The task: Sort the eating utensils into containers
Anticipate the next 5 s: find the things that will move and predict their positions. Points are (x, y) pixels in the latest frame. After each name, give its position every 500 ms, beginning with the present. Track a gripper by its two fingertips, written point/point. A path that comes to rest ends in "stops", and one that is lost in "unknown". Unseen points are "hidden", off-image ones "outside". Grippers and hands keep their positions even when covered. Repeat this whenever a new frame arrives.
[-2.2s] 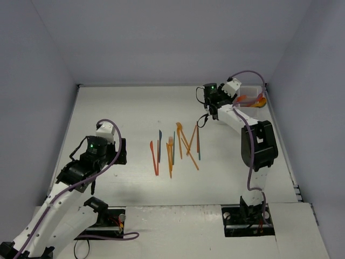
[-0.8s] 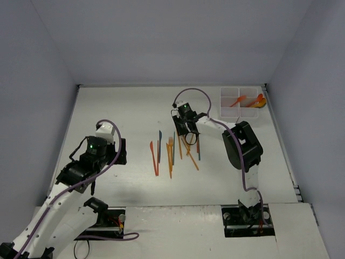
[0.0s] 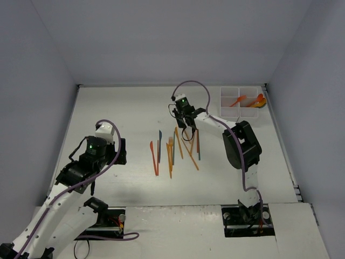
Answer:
orange plastic fork: (185, 131) hidden hidden (240, 91) (239, 96) (239, 102) stops
robot's right gripper: (182, 123)/(182, 123) (225, 75)/(225, 75) (243, 84)/(243, 85) (244, 90)/(244, 90) (231, 92)/(235, 96) (205, 90)/(210, 92) (172, 138)/(175, 138) (170, 149)/(173, 149) (171, 148)/(172, 148) (175, 136)/(175, 136) (234, 92)/(234, 92)

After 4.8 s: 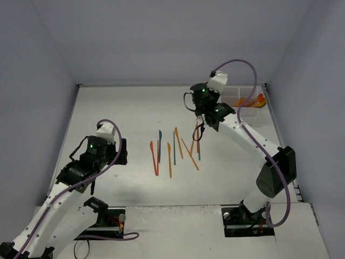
orange plastic fork: hidden (246, 90) (244, 91) (241, 97) (239, 101) (240, 101) (240, 101) (240, 101) (240, 101) (240, 101) hidden
robot's right gripper: (207, 97)/(207, 97) (248, 91)/(248, 92) (244, 93)/(244, 93) (237, 96)/(237, 96) (229, 99)/(232, 102) (216, 103)/(222, 105) (199, 138)/(204, 139) (195, 137)/(198, 138) (192, 136)/(194, 137) (191, 122)/(191, 122) (235, 79)/(235, 79)

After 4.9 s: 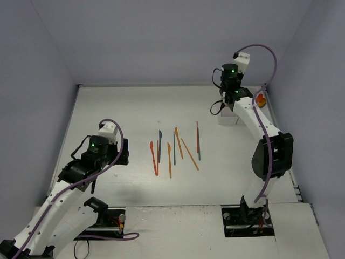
orange chopstick: (190, 154) (190, 154) (190, 154) (190, 154) (190, 154) (190, 154) (190, 154) (190, 154) (190, 154) (190, 154) (189, 145)
robot's right gripper: (231, 80)/(231, 80) (237, 78)/(237, 78) (237, 73)/(237, 73) (237, 71)/(237, 71) (236, 79)/(236, 79) (228, 86)/(233, 88) (206, 103)/(213, 103) (194, 143)/(201, 141) (189, 155)/(194, 153) (189, 156)/(192, 154) (190, 152)/(190, 152)

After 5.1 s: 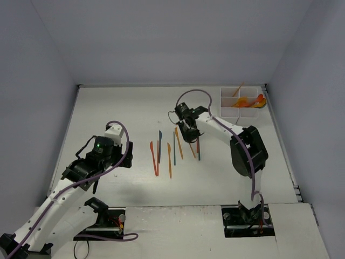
orange chopstick: (189, 142) (233, 88) hidden hidden hidden hidden (241, 94) stops
robot's right gripper: (190, 141)/(190, 141) (235, 80)/(235, 80) (245, 70)/(245, 70) (237, 80)/(237, 80) (224, 86)/(231, 89) (224, 87)/(231, 88) (200, 148)/(207, 148) (197, 160)/(205, 159) (202, 156)/(208, 156) (205, 153)/(209, 153) (202, 142)/(204, 142)

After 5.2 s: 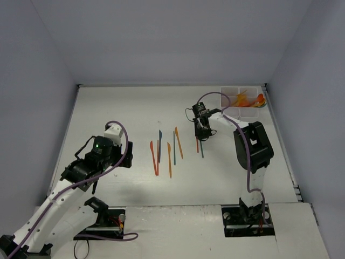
teal chopstick: (201, 141) (212, 118) (237, 84) hidden hidden hidden hidden (236, 91) stops
red chopstick: (197, 137) (197, 137) (197, 137) (197, 137) (197, 137) (197, 137) (197, 137) (197, 137) (196, 137) (195, 134) (206, 117)
robot's right gripper: (201, 139)/(201, 139) (212, 125)/(212, 125) (250, 68)/(250, 68) (245, 71)/(245, 71) (235, 81)/(236, 82) (227, 84)/(234, 87) (209, 111)/(218, 112) (199, 144)/(208, 143) (194, 143)/(200, 143) (196, 137)/(197, 136) (195, 124)/(195, 124)

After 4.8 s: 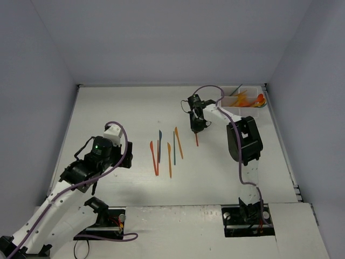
red chopstick: (196, 131) (219, 98) (240, 69) (236, 80) (237, 86) (238, 91) stops
teal chopstick: (175, 148) (175, 148) (175, 148) (175, 148) (175, 148) (175, 148) (175, 148) (175, 148) (175, 148) (176, 142) (202, 91)
robot's right gripper: (196, 132)/(196, 132) (205, 94)/(205, 94) (241, 71)/(241, 71) (236, 81)/(236, 81) (227, 86)/(232, 89) (211, 87)/(218, 89) (181, 143)/(187, 142) (176, 154)/(180, 154) (173, 151)/(175, 151) (177, 145)/(177, 145) (207, 91)/(207, 91)

